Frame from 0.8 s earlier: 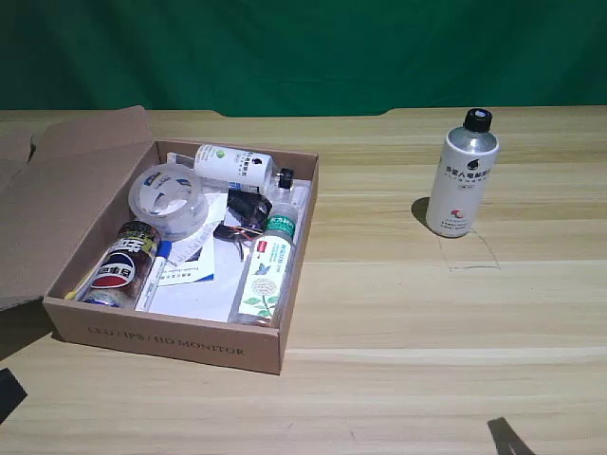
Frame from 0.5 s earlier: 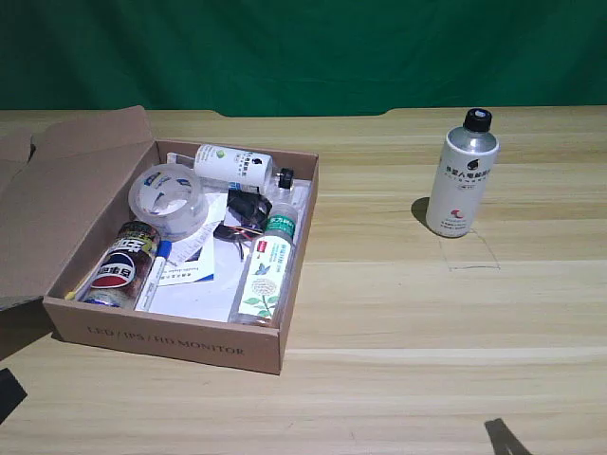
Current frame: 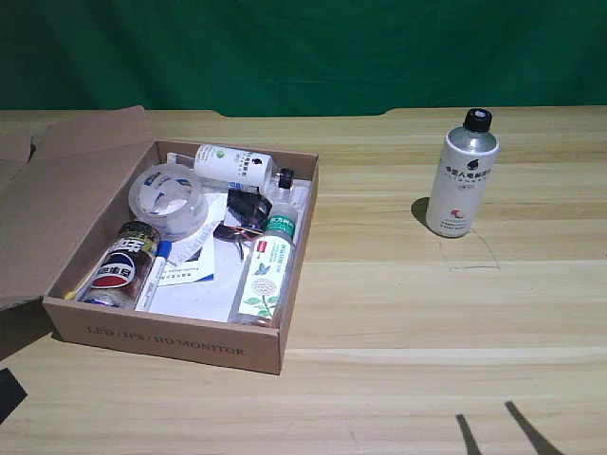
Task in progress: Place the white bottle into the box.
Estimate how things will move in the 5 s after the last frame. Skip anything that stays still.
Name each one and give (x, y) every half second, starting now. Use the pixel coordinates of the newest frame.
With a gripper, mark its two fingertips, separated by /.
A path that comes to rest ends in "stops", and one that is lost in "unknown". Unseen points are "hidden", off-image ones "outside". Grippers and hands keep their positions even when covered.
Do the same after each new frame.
large white bottle with black cap: (462, 176) (462, 176) (462, 176) (462, 176) (462, 176) (462, 176) (461, 176) (464, 175) (449, 141) (428, 94) (319, 91)
gripper: outside (515, 199)/(578, 186) (469, 166)/(519, 167) (452, 143)/(515, 138) (437, 171)/(495, 172) (435, 171)/(490, 174) (438, 167)/(491, 171) (438, 183)/(489, 185) (457, 177)/(496, 177) (412, 122)/(454, 116) (301, 75)/(351, 66)

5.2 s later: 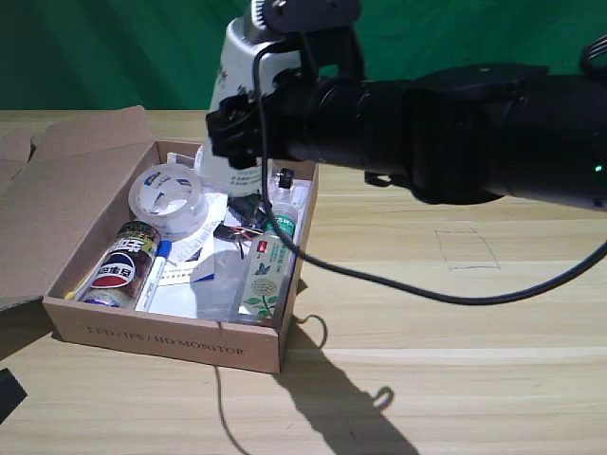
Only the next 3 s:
large white bottle with black cap: (250, 99) (206, 177) (138, 256) (177, 249) stops
gripper: (216, 123)/(266, 108) (171, 183)/(229, 161) (208, 116)/(266, 94) outside outside outside outside

